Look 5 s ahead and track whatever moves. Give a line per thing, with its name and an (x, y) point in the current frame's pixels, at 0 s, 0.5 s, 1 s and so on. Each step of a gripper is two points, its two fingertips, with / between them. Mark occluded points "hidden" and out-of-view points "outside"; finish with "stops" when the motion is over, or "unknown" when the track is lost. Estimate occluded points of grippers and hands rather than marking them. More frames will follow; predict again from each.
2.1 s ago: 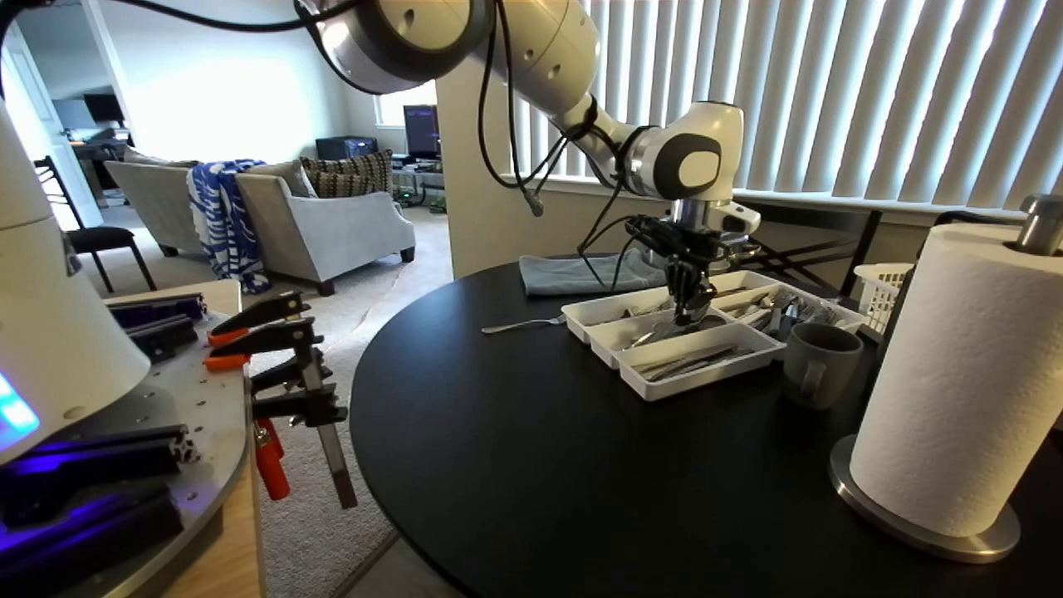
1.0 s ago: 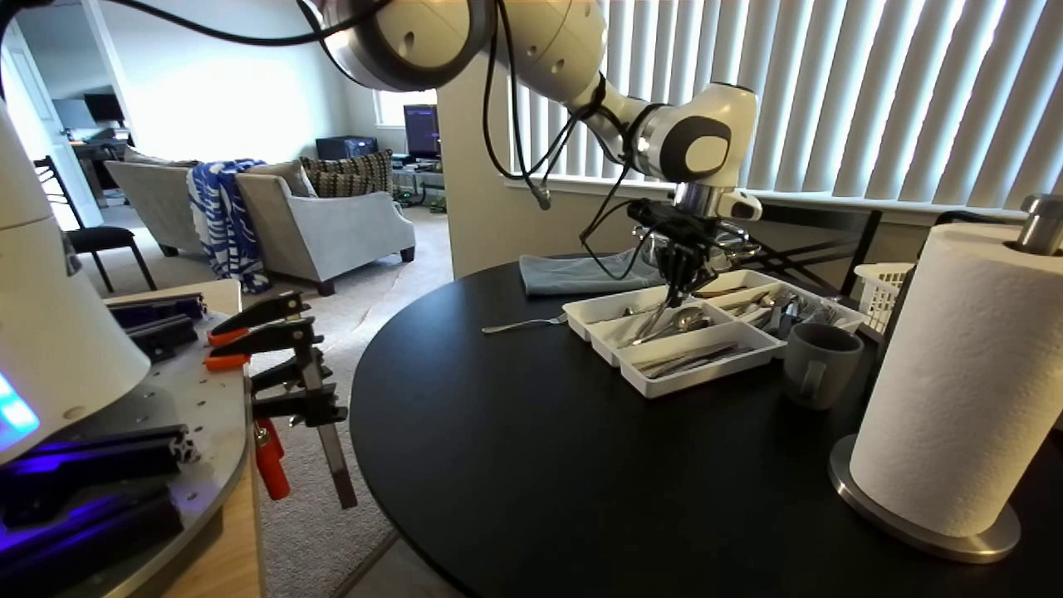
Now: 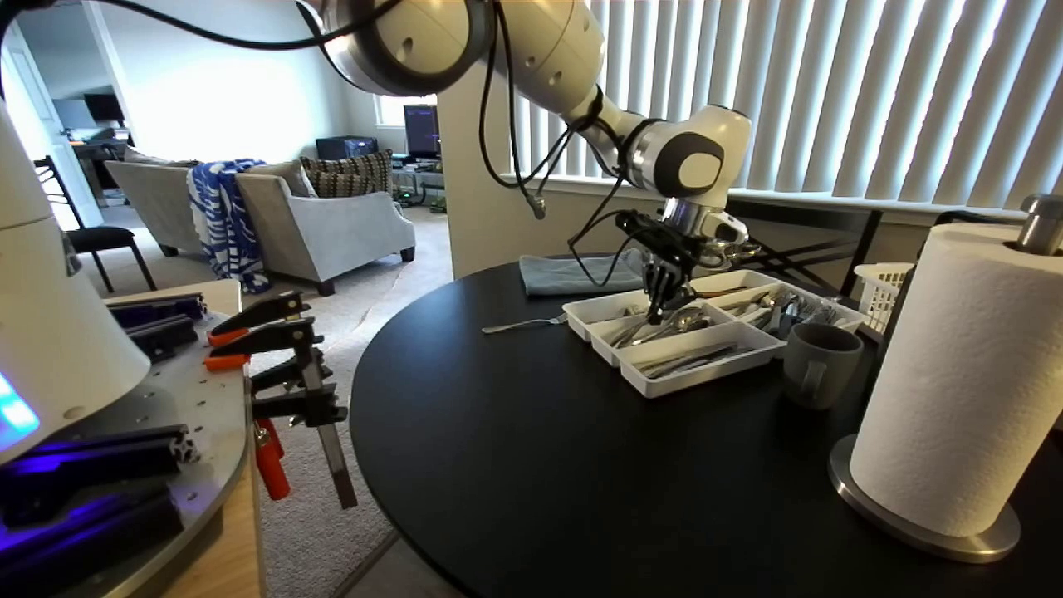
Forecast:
metal spoon: (649, 326) (651, 331) (653, 332) (653, 332) (653, 332) (653, 332) (653, 332) (659, 328) (674, 322) (687, 305) (694, 270)
gripper: (655, 325)/(653, 323) (655, 326)/(646, 318) (662, 332)/(641, 313) (668, 339)/(645, 321) (669, 336)/(659, 329) (672, 330)/(672, 330) (678, 343)/(663, 337) (675, 344)/(657, 338) (668, 339)/(667, 339) (706, 302)/(705, 302) (717, 276)/(716, 276)

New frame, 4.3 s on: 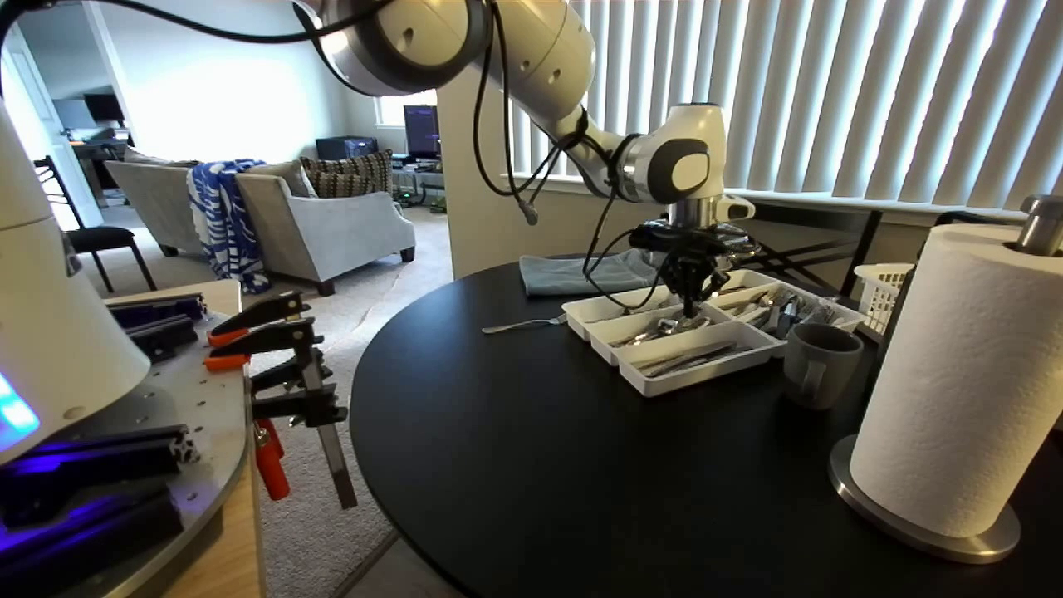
metal spoon: (684, 317) (692, 282) (699, 246) (703, 224) (708, 240) (707, 259) (700, 266) (692, 267) (668, 259) (618, 238) (556, 250)
gripper: (691, 319)/(689, 318) (716, 283)/(714, 283) (719, 249)/(717, 249) (696, 232)/(696, 232) (700, 247)/(700, 247) (703, 273)/(702, 273) (705, 271)/(704, 271) (705, 270)/(704, 269) (666, 260)/(665, 260) (625, 225)/(624, 226) (542, 258)/(541, 257)

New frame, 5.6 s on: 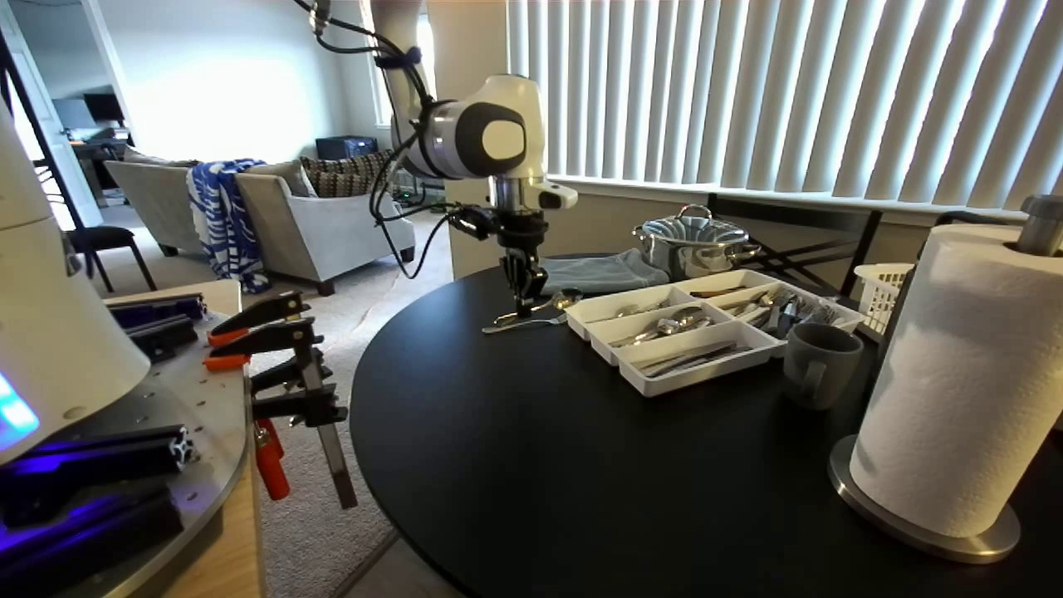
metal spoon: (536, 309) (529, 343) (531, 349) stops
gripper: (525, 317)/(524, 316) (515, 352)/(514, 351) (514, 352)/(513, 351) (519, 352)/(509, 341) (536, 317)/(513, 300) (604, 262)/(573, 253) (670, 241)/(637, 233) (683, 259)/(652, 244) (669, 257)/(639, 238) (695, 276)/(660, 247) (704, 270)/(667, 244)

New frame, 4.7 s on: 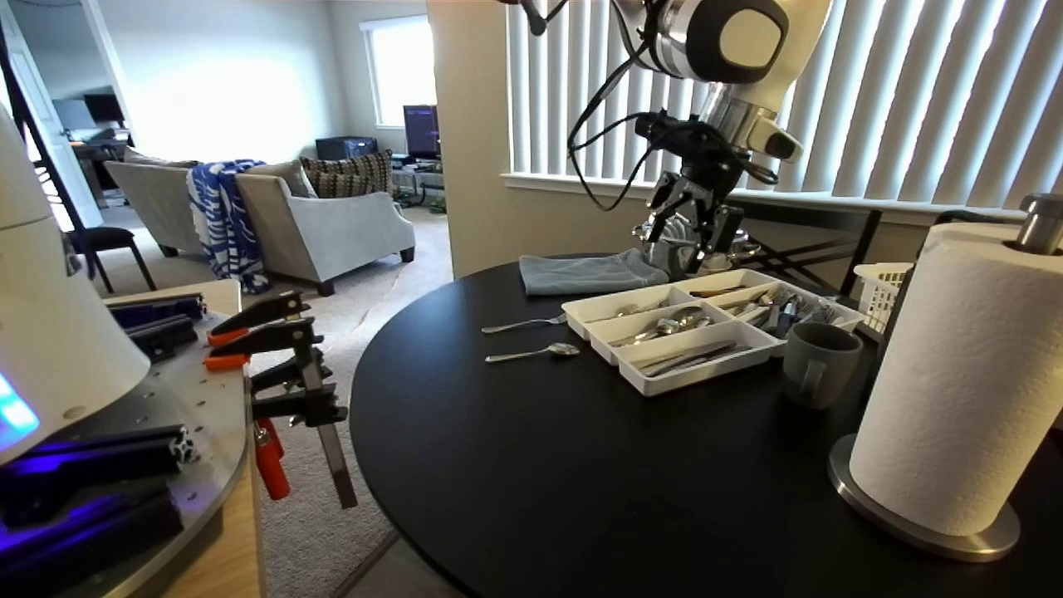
gripper: (689, 273)/(654, 245) (712, 291)/(676, 265) (727, 324)/(694, 297) (741, 330)/(709, 302) (735, 342)/(705, 313) (717, 354)/(693, 323) (705, 355)/(687, 325) (707, 359)/(696, 340) (702, 372)/(696, 363) (696, 368)/(687, 359) (675, 355)/(675, 355)

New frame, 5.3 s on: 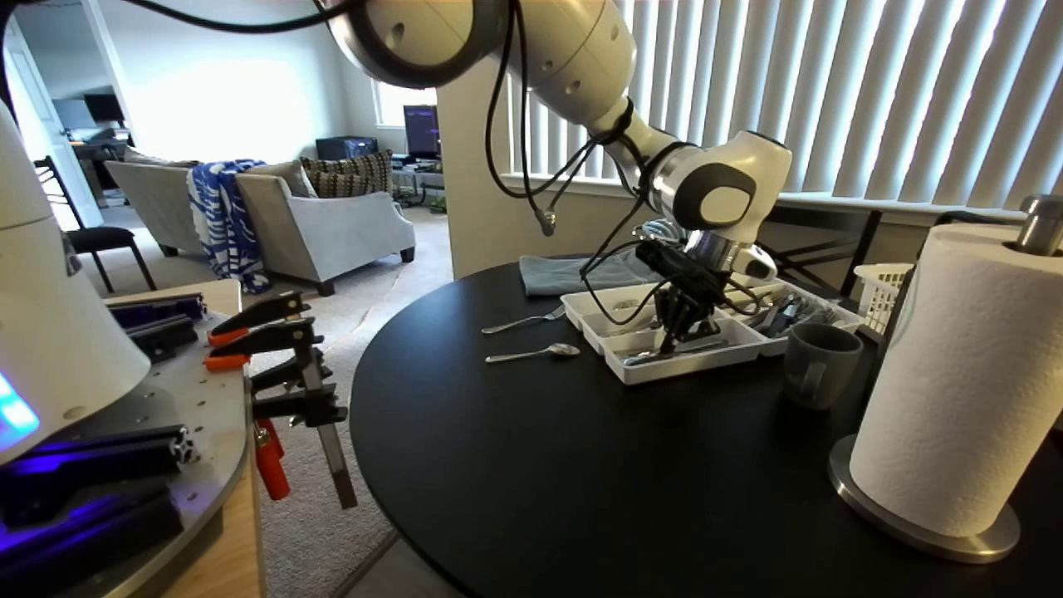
gripper: (667, 353)/(667, 353) (673, 351)/(670, 348) (688, 356)/(668, 338) (683, 367)/(657, 344) (670, 367)/(659, 358) (662, 360)/(660, 359) (688, 350)/(681, 346) (681, 371)/(659, 358) (671, 366)/(662, 360) (695, 342)/(695, 342) (698, 341)/(690, 337)

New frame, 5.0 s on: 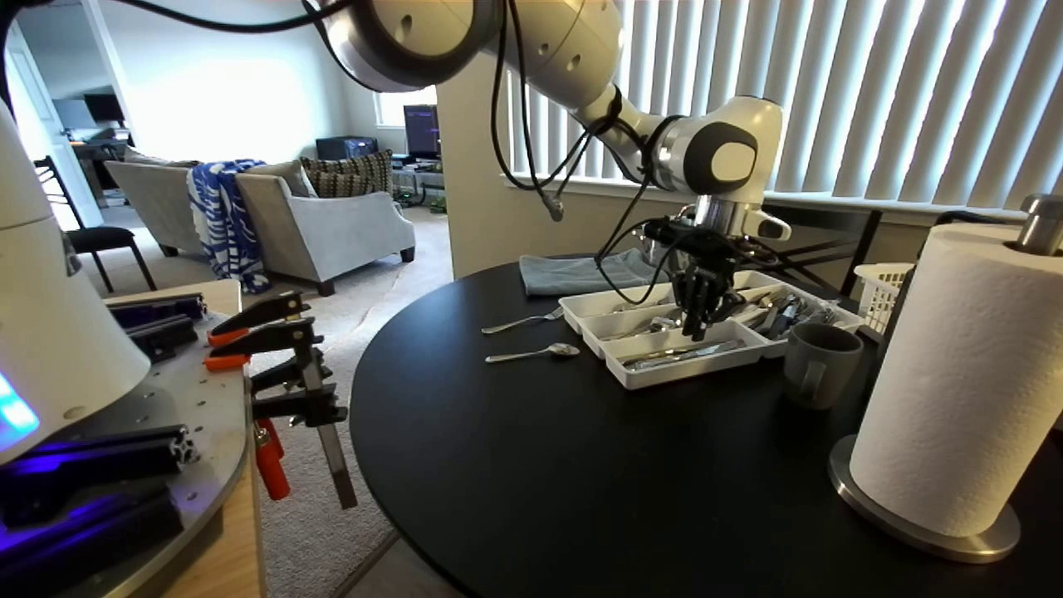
metal table knife: (681, 354) (680, 355) (682, 355) (685, 353) (688, 352) (722, 294) (739, 255) (730, 246) (722, 237) (688, 245) (645, 260)
gripper: (698, 341)/(690, 337) (685, 370)/(659, 352) (675, 367)/(659, 356) (672, 361)/(669, 359) (694, 354)/(690, 352) (725, 311)/(722, 309) (730, 259)/(726, 257) (727, 266)/(724, 264) (710, 258)/(706, 256) (683, 254)/(680, 252) (646, 270)/(644, 268)

